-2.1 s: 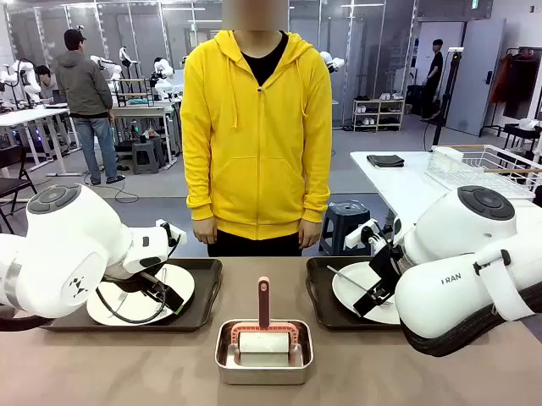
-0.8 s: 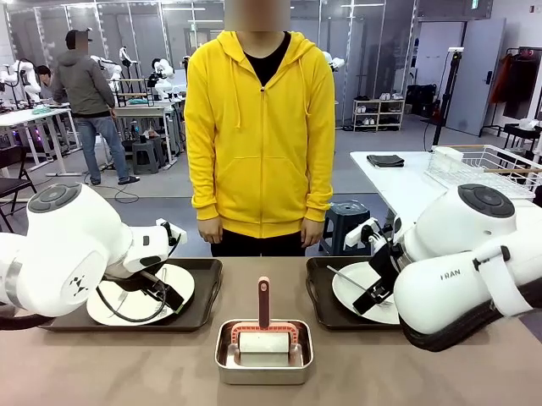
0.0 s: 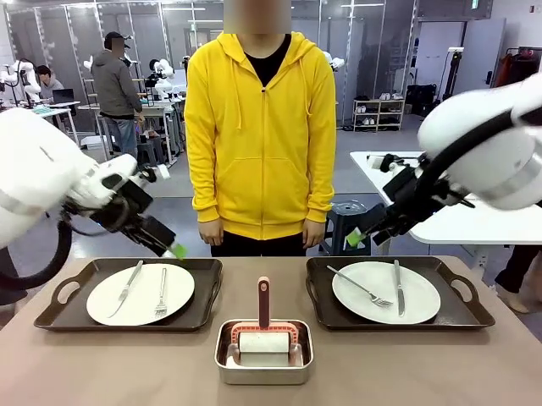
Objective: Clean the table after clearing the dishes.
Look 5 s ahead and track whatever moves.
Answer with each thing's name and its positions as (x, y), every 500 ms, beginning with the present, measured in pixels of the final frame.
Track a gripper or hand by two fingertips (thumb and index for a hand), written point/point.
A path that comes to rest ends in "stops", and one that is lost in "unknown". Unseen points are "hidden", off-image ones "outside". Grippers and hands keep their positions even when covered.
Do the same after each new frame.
dark brown tray: (134, 294) (134, 294) (134, 294) (134, 294) (134, 294) (134, 294) (134, 294) (134, 294) (136, 293) (215, 256) (294, 220)
white plate: (141, 294) (141, 294) (141, 294) (141, 294) (141, 294) (141, 294) (141, 294) (141, 294) (143, 293) (218, 252) (294, 217)
silver knife: (126, 288) (126, 288) (126, 288) (126, 288) (126, 288) (126, 288) (126, 288) (126, 288) (129, 287) (200, 251) (284, 218)
silver fork: (162, 293) (162, 293) (162, 293) (162, 293) (162, 293) (162, 293) (162, 293) (162, 293) (163, 291) (233, 251) (302, 215)
hand on the left: (222, 239)/(218, 245) (219, 240)/(216, 246) (216, 241)/(213, 247) (208, 243)/(204, 249) (200, 244)/(196, 251) (186, 243)/(182, 250) (163, 238)/(159, 246) (111, 253)/(86, 264) (97, 266)/(77, 271) (151, 244)/(141, 253) (251, 221)/(242, 230)
hand on the right: (304, 242)/(306, 248) (301, 243)/(303, 250) (299, 244)/(301, 250) (295, 244)/(297, 251) (292, 245)/(294, 251) (278, 245)/(279, 253) (248, 244)/(246, 256) (217, 261)/(224, 273) (218, 263)/(225, 273) (262, 226)/(271, 234) (300, 197)/(307, 203)
robot's left gripper: (182, 255)/(165, 251) (126, 209)/(130, 228) (31, 203)/(47, 230) outside outside outside outside outside outside outside outside
robot's right gripper: (374, 243)/(350, 240) (398, 224)/(394, 193) (460, 247)/(459, 210) outside outside stops

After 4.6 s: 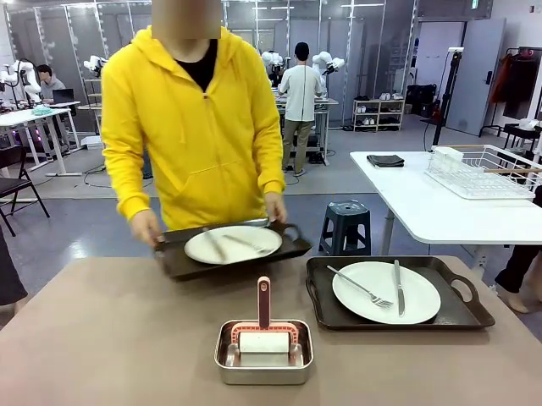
dark brown tray: (231, 249) (310, 212) (376, 183) (390, 183) (405, 182) (411, 182) stops
white plate: (233, 244) (310, 210) (374, 182) (388, 181) (402, 180) (407, 180) stops
silver knife: (214, 244) (301, 212) (373, 186) (388, 185) (404, 184) (410, 184) (410, 184) (410, 183) (410, 183) (403, 141) (404, 143)
silver fork: (246, 244) (316, 208) (374, 179) (387, 179) (400, 178) (405, 178) stops
dark gray cloth: (385, 161) (385, 161) (385, 161) (385, 161) (385, 161) (385, 161) (384, 161) (383, 158) (378, 145) (404, 136) (409, 143)
hand on the left: (162, 239)/(153, 250) (273, 217)/(264, 226) (365, 198)/(357, 206) (382, 195)/(375, 202) (400, 192)/(393, 199) (406, 187)/(400, 194) (406, 181)/(400, 188) (406, 176)/(399, 184) (403, 179)/(396, 186) (410, 144)/(405, 152) (402, 143)/(400, 151)
hand on the right: (271, 219)/(280, 227) (307, 192)/(314, 197) (335, 170)/(341, 173) outside outside outside outside (371, 162)/(376, 165) outside (394, 127)/(400, 132) (397, 131)/(405, 136)
robot's left gripper: outside outside (94, 196)/(96, 197) (144, 274)/(150, 257) (154, 286)/(161, 268) (159, 287)/(166, 268) (210, 289)/(220, 269) (231, 298)/(238, 274) (245, 313)/(252, 288) (254, 322)/(260, 297) (259, 322)/(264, 297)

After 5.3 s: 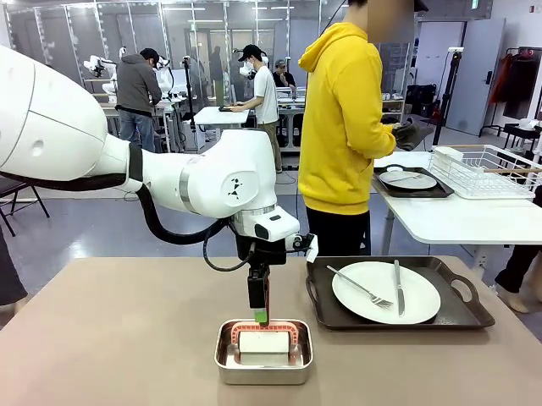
pink lint roller: (264, 328) (264, 328) (260, 311) (254, 289) (244, 270) (218, 261) (214, 260) (213, 256) (207, 268) (207, 287) (203, 294)
silver knife: (405, 129) (402, 134) (417, 140) (436, 146) (451, 152) (451, 156) stops
silver fork: (405, 178) (405, 178) (405, 178) (405, 178) (405, 178) (405, 178) (405, 147) (402, 135) (407, 126) (402, 127) (407, 135)
dark gray cloth: (411, 134) (403, 138) (400, 132) (397, 123) (395, 117) hidden (393, 145) (403, 140) (405, 133) (401, 129) (392, 136)
hand on the left: (395, 132)/(398, 138) (395, 138)/(394, 148) (414, 143)/(413, 152) (437, 148)/(438, 155) (449, 156)/(449, 161) (414, 174)/(410, 180) (413, 149)/(410, 156) (403, 138)/(401, 146) (403, 128)/(401, 137) (400, 127)/(398, 135) (405, 132)/(404, 140)
robot's left gripper: (261, 320)/(265, 299) (263, 316)/(265, 307) (264, 314)/(265, 308) (263, 300)/(263, 294) (242, 246)/(238, 243) (215, 237)/(206, 237) (214, 242)/(206, 242) (213, 241)/(205, 241) (200, 250)/(192, 253) (199, 270)/(192, 274) (197, 278)/(191, 282)

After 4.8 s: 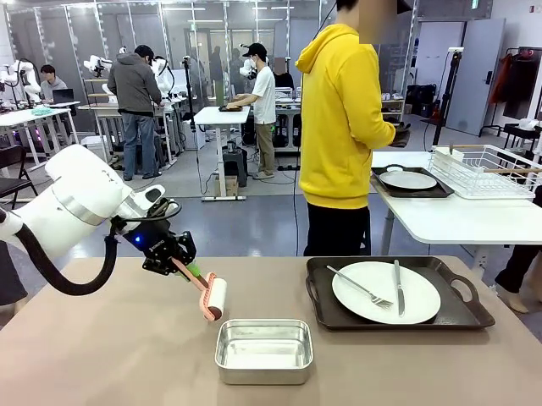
pink lint roller: (206, 292) (199, 297) (193, 302) (173, 303) (137, 304) (98, 306) (71, 307) (52, 307) (43, 283) (38, 278) (37, 281)
white plate: (407, 180) (407, 180) (407, 180) (407, 180) (408, 179) (405, 165) (405, 161) (405, 160) (403, 159) (403, 155) (437, 128)
silver fork: (398, 131) (422, 140) (445, 149) (450, 155) stops
dark gray cloth: (396, 134) (385, 139) (373, 143) hidden hidden (400, 140) (412, 152) (415, 152) (416, 154) (412, 151) (396, 151)
hand on the left: (395, 130)/(394, 139) (420, 135)/(420, 143) (445, 139)/(446, 147) (422, 173)/(427, 177) (414, 181)/(411, 189) (419, 163)/(414, 172) (419, 156)/(414, 165) (416, 154)/(410, 164) (415, 153)/(409, 162) (413, 148)/(408, 157) (447, 125)/(443, 134)
robot's left gripper: (198, 274)/(191, 278) (194, 284)/(188, 288) (184, 286)/(179, 290) (163, 287)/(158, 291) (129, 289)/(123, 293) (85, 290)/(78, 294) (60, 291)/(51, 292) (46, 291)/(37, 292) (34, 264)/(24, 264) stops

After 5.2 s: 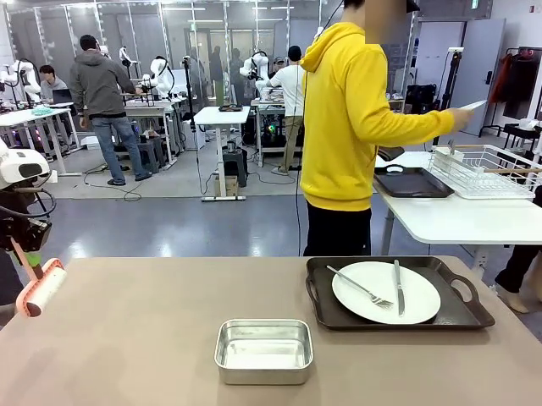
pink lint roller: (37, 281) (37, 281) (45, 278) (84, 262) (140, 245) (211, 265) (258, 302) (263, 311) (262, 315) stops
white plate: (459, 112) (478, 137) (494, 156) stops
hand on the left: (471, 111)/(467, 121) (493, 122)/(491, 131) (511, 132)/(511, 140) (510, 144)/(514, 141) (440, 173)/(445, 174) (363, 205)/(355, 212) (366, 203)/(357, 210) (364, 203)/(357, 211) (316, 214)/(310, 222) (232, 233)/(228, 240) (231, 236)/(227, 242)
hand on the right: outside outside outside outside (379, 146)/(385, 148) (375, 156)/(381, 156) (366, 159)/(371, 162) outside (338, 195)/(341, 201) (317, 213)/(323, 219) (308, 218)/(314, 225)
robot's left gripper: (33, 262)/(23, 262) (33, 262)/(23, 262) (33, 262)/(23, 262) (63, 253)/(55, 250) (142, 233)/(138, 227) (208, 250)/(208, 242) (258, 291)/(259, 283) (260, 295)/(261, 287) (259, 300)/(260, 293) stops

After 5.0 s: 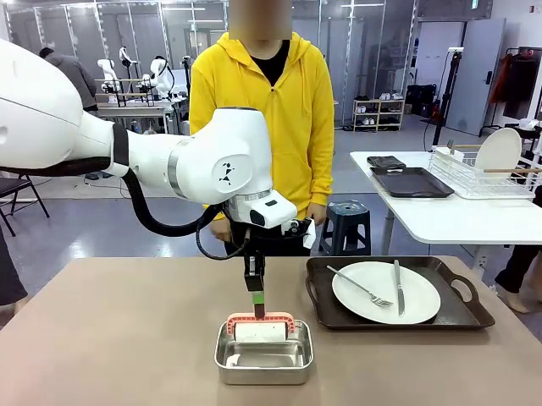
hand on the left: (231, 236)/(227, 242) (222, 250)/(218, 256) (227, 250)/(222, 257) (201, 251)/(196, 258) (175, 252)/(171, 259) (196, 254)/(191, 261) (211, 256)/(207, 262) (210, 255)/(206, 261) (211, 254)/(207, 261) (208, 253)/(204, 260) (203, 252)/(199, 259)
hand on the right: (308, 218)/(314, 225) (314, 251)/(319, 256) (315, 255)/(320, 261) (300, 255)/(304, 261) (285, 256)/(287, 262) (296, 255)/(298, 261) (305, 254)/(308, 261) (307, 254)/(311, 261) (307, 254)/(310, 261) (304, 254)/(307, 261) (299, 253)/(303, 260)
robot's left gripper: (259, 301)/(260, 295) (257, 307)/(259, 302) (257, 310)/(258, 305) (257, 309)/(258, 304) (258, 309)/(259, 304) (257, 311)/(260, 299) (258, 305)/(263, 286) (256, 302)/(262, 281) stops

